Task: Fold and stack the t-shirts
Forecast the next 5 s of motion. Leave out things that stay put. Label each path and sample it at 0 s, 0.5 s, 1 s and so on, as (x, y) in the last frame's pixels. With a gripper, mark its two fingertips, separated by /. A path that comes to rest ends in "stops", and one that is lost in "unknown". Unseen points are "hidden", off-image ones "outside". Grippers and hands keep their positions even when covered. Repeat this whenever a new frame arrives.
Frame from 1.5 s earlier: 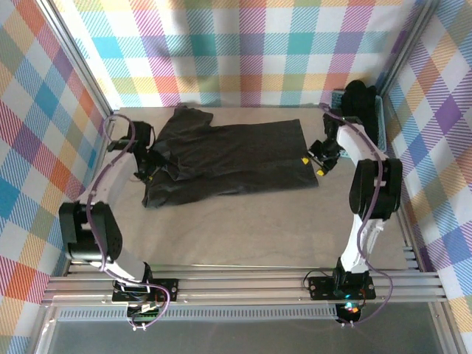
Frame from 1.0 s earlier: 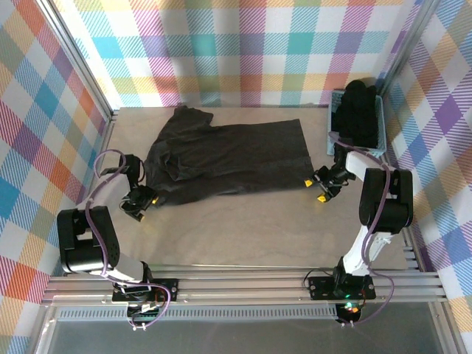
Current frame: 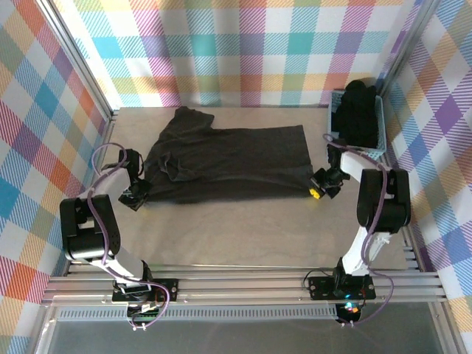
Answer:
dark gray t-shirt: (223, 161) (225, 173) (228, 185) (229, 192) stops
robot's left gripper: (141, 202)/(141, 202) (139, 229)/(139, 229) (133, 222)/(141, 209) (177, 201)/(190, 192) (187, 198)/(192, 195) (198, 189)/(198, 189) (208, 186)/(208, 186) (215, 183)/(216, 182) (207, 171)/(218, 167) (196, 190)/(196, 190) (206, 183)/(206, 183)
robot's right gripper: (315, 194)/(315, 194) (327, 230)/(327, 230) (324, 207)/(334, 218) (269, 179)/(281, 186) (267, 177)/(278, 184) (268, 178)/(278, 185) (268, 181)/(278, 188) (268, 183)/(278, 190) (268, 184)/(277, 190) stops

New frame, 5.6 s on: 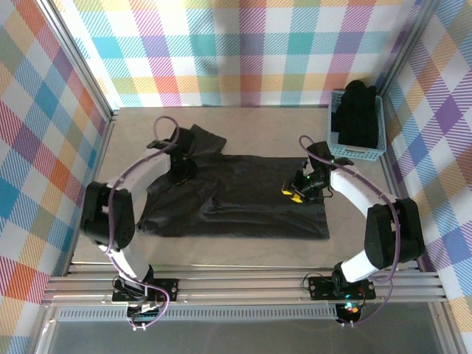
dark gray t-shirt: (229, 192) (229, 192) (222, 201) stops
robot's left gripper: (186, 181)/(190, 178) (175, 212)/(178, 210) (160, 222)/(167, 216) (174, 137)/(183, 131) (180, 127)/(190, 123) (181, 135)/(191, 131) (184, 134)/(186, 134) stops
robot's right gripper: (284, 192)/(290, 197) (287, 212)/(293, 217) (280, 218)/(289, 223) (271, 146)/(280, 152) (276, 141)/(285, 148) (276, 145)/(285, 152) (287, 152)/(297, 159) (301, 160)/(312, 167) (308, 166)/(316, 172) (307, 165)/(315, 170) (306, 162)/(314, 168)

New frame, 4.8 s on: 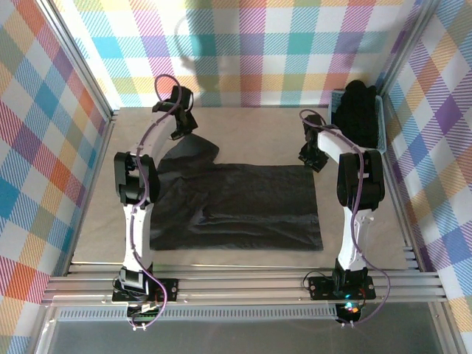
dark gray t-shirt: (222, 201) (222, 201) (223, 207) (224, 213) (225, 219) (225, 220) (225, 221) (225, 221) (225, 221) (225, 220) (226, 200)
robot's left gripper: (185, 131)/(185, 131) (185, 132)/(185, 132) (179, 142)/(179, 142) (159, 159)/(159, 159) (146, 214)/(146, 214) (140, 226)/(141, 226) (141, 231)/(141, 231) (142, 234)/(142, 234) (144, 236)/(145, 236) (151, 207)/(158, 200) (155, 194)/(159, 190)
robot's right gripper: (307, 162)/(315, 168) (307, 164)/(311, 167) (310, 167)/(310, 167) (313, 164)/(313, 164) (318, 191)/(318, 191) (319, 203)/(319, 203) (318, 205)/(324, 209) (294, 203)/(296, 204) (297, 216)/(298, 217) (293, 208)/(295, 210) (293, 196)/(295, 197)

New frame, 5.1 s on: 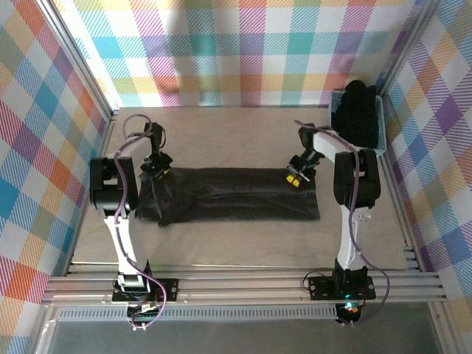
dark gray t-shirt: (226, 194) (226, 183) stops
robot's left gripper: (160, 176)/(163, 173) (166, 156)/(173, 149) (185, 172)/(192, 168) (195, 178)/(195, 178) (204, 193)/(204, 193) (207, 203)/(215, 197) (180, 185)/(184, 181) (205, 198)/(206, 197) (180, 182)/(186, 175) (156, 186)/(161, 181) (159, 187)/(164, 182)
robot's right gripper: (292, 182)/(294, 184) (281, 152)/(292, 159) (263, 152)/(273, 158) (263, 153)/(274, 159) (263, 156)/(273, 162) (262, 159)/(272, 165) (254, 165)/(262, 169) (249, 167)/(257, 171) (247, 166)/(256, 171) (239, 162)/(247, 167) (239, 162)/(247, 167)

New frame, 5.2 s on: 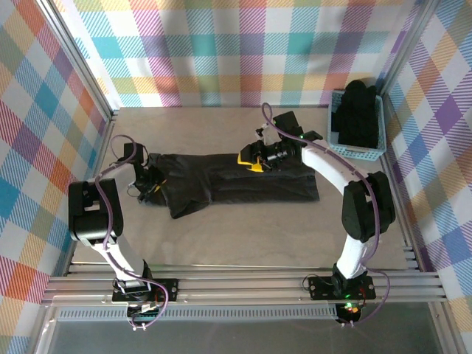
dark gray t-shirt: (226, 181) (226, 181) (226, 181) (226, 181) (226, 181) (227, 180) (227, 179) (227, 179) (229, 179) (235, 178) (246, 177)
robot's left gripper: (159, 185)/(164, 181) (160, 184)/(165, 179) (161, 183)/(168, 178) (158, 179)/(165, 174) (161, 181)/(166, 178) (162, 176)/(162, 176) (160, 156)/(160, 156) (152, 162)/(154, 161) (154, 173)/(159, 169) (184, 176)/(186, 173) (217, 138)/(220, 135)
robot's right gripper: (239, 162)/(247, 167) (239, 162)/(247, 167) (239, 162)/(247, 167) (239, 162)/(247, 167) (239, 162)/(247, 167) (239, 163)/(247, 168) (239, 163)/(247, 168) (247, 162)/(255, 167) (284, 156)/(289, 158) (294, 175)/(300, 177) (276, 221)/(284, 223)

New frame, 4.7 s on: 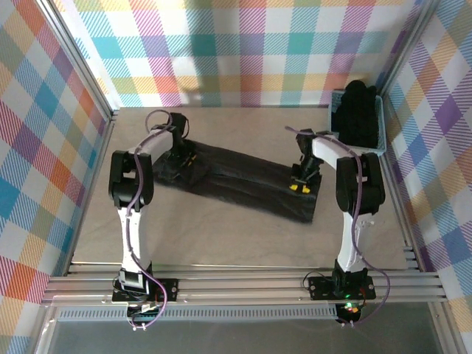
dark gray t-shirt: (237, 178) (249, 177) (252, 176) (252, 176) (252, 176) (252, 176) (252, 177) (252, 180) (251, 169) (251, 156) (251, 153)
robot's left gripper: (190, 162)/(192, 159) (238, 133)/(240, 130) (244, 129)/(251, 120) (213, 200)/(225, 195) (218, 244)/(230, 238) (226, 244)/(228, 243) (230, 244)/(230, 243) (229, 250)/(229, 249) (235, 210)/(235, 210) (230, 160)/(230, 160) (224, 159)/(233, 152)
robot's right gripper: (295, 190)/(302, 191) (261, 228)/(268, 231) (242, 215)/(251, 221) (272, 215)/(283, 221) (272, 240)/(283, 247) (276, 239)/(288, 246) (280, 245)/(282, 246) (280, 244)/(280, 244) (276, 200)/(276, 200) (273, 157)/(273, 157) (270, 151)/(279, 159)

